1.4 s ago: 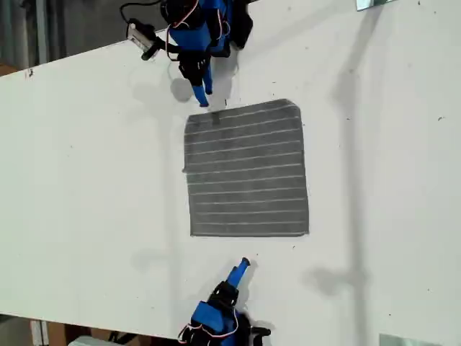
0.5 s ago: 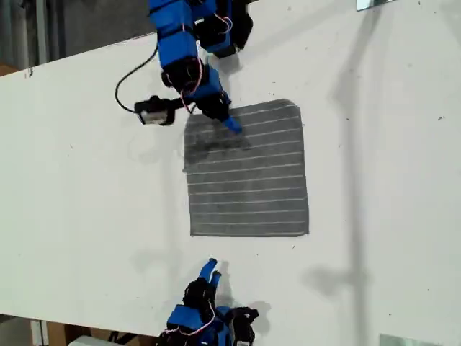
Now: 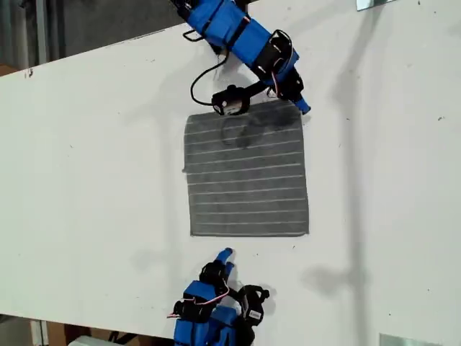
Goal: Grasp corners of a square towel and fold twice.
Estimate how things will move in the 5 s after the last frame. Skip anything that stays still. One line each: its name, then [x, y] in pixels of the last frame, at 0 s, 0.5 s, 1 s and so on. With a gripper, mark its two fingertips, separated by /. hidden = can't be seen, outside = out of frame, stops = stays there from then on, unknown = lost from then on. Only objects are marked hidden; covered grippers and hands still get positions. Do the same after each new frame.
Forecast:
grey striped towel: [246, 171] [246, 170] [247, 169] [247, 168] [248, 168] [248, 168] [248, 168] [250, 167] [251, 169] [249, 175] [235, 179]
left gripper: [307, 112]/[299, 92] [301, 111]/[295, 95] [294, 111]/[291, 97] [290, 111]/[288, 100] [290, 110]/[289, 103] [289, 110]/[290, 104] [290, 110]/[291, 105] [291, 110]/[292, 105] [291, 110]/[291, 107] [277, 117]/[278, 113] [240, 126]/[240, 122]
right gripper: [229, 250]/[231, 265] [242, 242]/[241, 255] [255, 234]/[251, 246] [269, 225]/[263, 237] [288, 217]/[284, 231] [300, 219]/[296, 232] [304, 217]/[301, 229] [304, 212]/[304, 224] [303, 217]/[304, 222] [296, 228]/[297, 231] [257, 233]/[258, 236]

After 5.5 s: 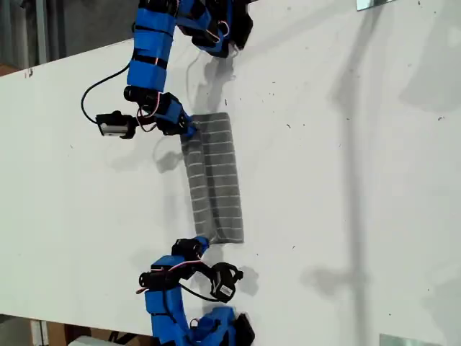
grey striped towel: [213, 177] [217, 178] [222, 179] [224, 178] [224, 178] [221, 175] [211, 148] [208, 140] [209, 159] [210, 169] [212, 173]
left gripper: [194, 132]/[195, 128] [210, 130]/[211, 125] [220, 127]/[219, 119] [221, 132]/[216, 111] [221, 136]/[214, 106] [217, 129]/[211, 118] [211, 97]/[211, 89] [198, 105]/[199, 97] [204, 157]/[204, 151] [207, 187]/[205, 172] [202, 180]/[197, 159]
right gripper: [205, 240]/[207, 244] [213, 238]/[214, 241] [219, 239]/[221, 243] [224, 234]/[224, 244] [225, 230]/[224, 245] [225, 231]/[223, 246] stops

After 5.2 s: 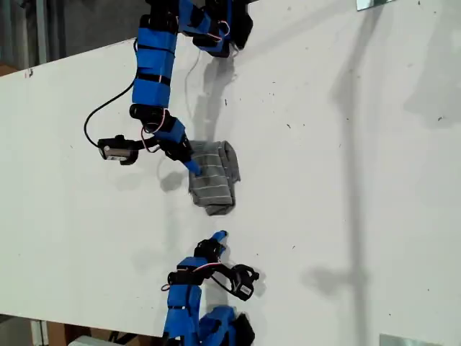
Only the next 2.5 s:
left gripper: [199, 173]/[193, 152] [205, 147]/[206, 127] [211, 121]/[219, 102] [221, 106]/[228, 91] stops
right gripper: [225, 233]/[224, 249] [220, 238]/[220, 253] [214, 243]/[217, 256] [211, 252]/[217, 264] [214, 256]/[221, 266] [225, 257]/[228, 259]

